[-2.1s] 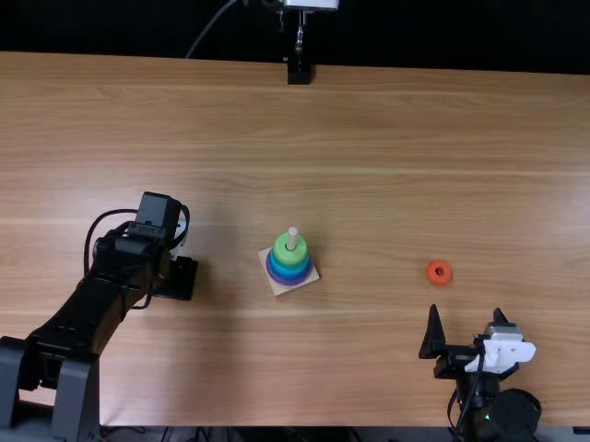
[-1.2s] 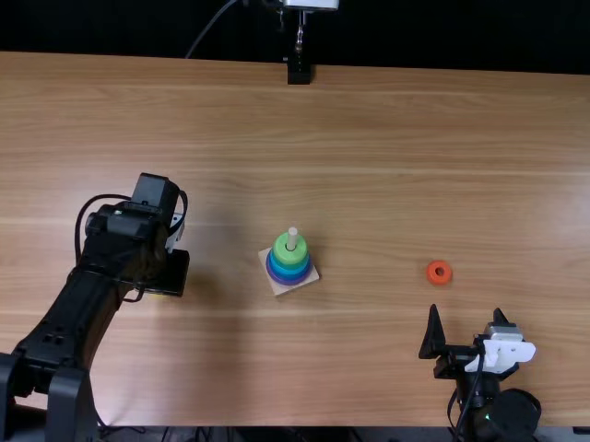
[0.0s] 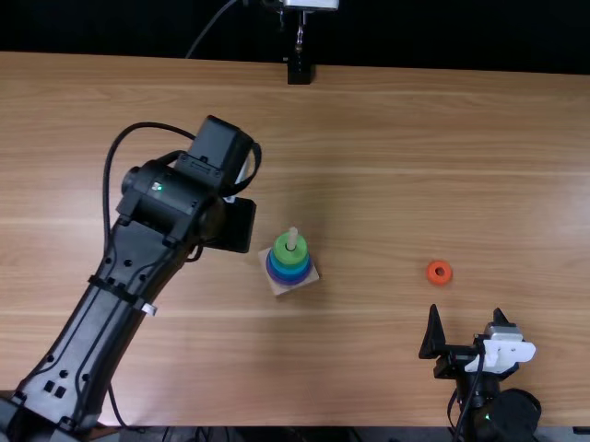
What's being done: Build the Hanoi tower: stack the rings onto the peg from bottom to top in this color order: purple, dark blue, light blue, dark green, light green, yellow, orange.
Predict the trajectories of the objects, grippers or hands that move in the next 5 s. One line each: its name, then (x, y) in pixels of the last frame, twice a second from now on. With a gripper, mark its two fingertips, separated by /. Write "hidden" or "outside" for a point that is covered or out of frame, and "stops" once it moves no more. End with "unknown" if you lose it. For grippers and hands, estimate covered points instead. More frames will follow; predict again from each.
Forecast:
robot's left gripper: (211, 220)/(245, 225) (250, 216)/(283, 223) (271, 215)/(304, 222) (276, 219)/(309, 226) (278, 218)/(311, 225) (271, 219)/(322, 230) (231, 176)/(290, 178) (130, 168)/(192, 159) (76, 217)/(145, 216) (80, 284)/(144, 283) (88, 303)/(149, 301)

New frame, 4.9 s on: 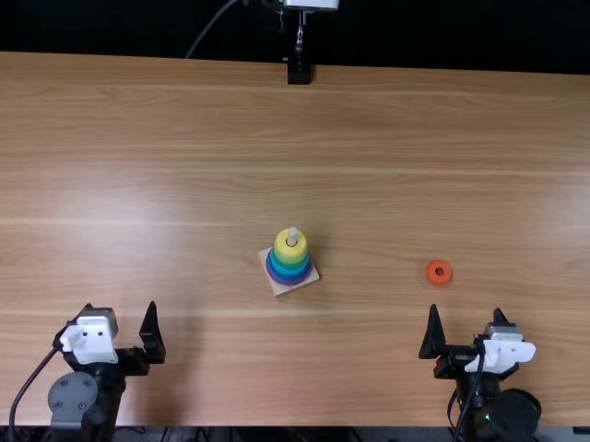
robot's right gripper: (435, 306)/(496, 309) (435, 306)/(496, 309) (435, 306)/(496, 309) (435, 306)/(496, 309) (437, 303)/(499, 306) (485, 252)/(561, 258) (453, 233)/(517, 238) (429, 258)/(485, 262) (421, 267)/(474, 276) (419, 261)/(471, 270) (416, 265)/(468, 274)

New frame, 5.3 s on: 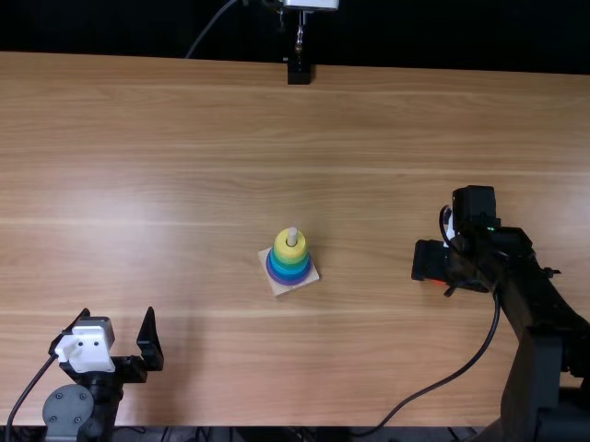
orange ring: (439, 273) (431, 263) (415, 253) hidden hidden hidden hidden hidden hidden (291, 239) (291, 239)
robot's right gripper: (420, 265)/(464, 272) (425, 265)/(449, 268) (404, 253)/(430, 253) (359, 223)/(387, 218) (301, 218)/(329, 207) (284, 217)/(311, 205) (273, 223)/(299, 210) (272, 224)/(298, 211) (275, 230)/(301, 218) (269, 236)/(307, 218) (263, 201)/(313, 181)

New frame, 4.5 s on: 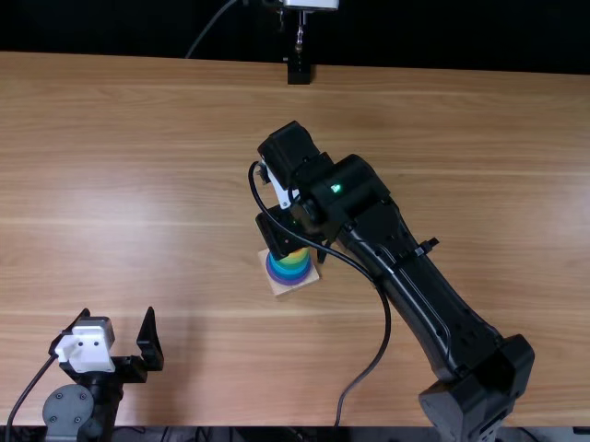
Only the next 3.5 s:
robot's right gripper: (268, 236)/(307, 217) (267, 195)/(318, 175) (383, 135)/(445, 133) (468, 141)/(542, 146) (469, 250)/(540, 254) (450, 287)/(516, 291) (437, 301)/(499, 304) (437, 319)/(497, 324)

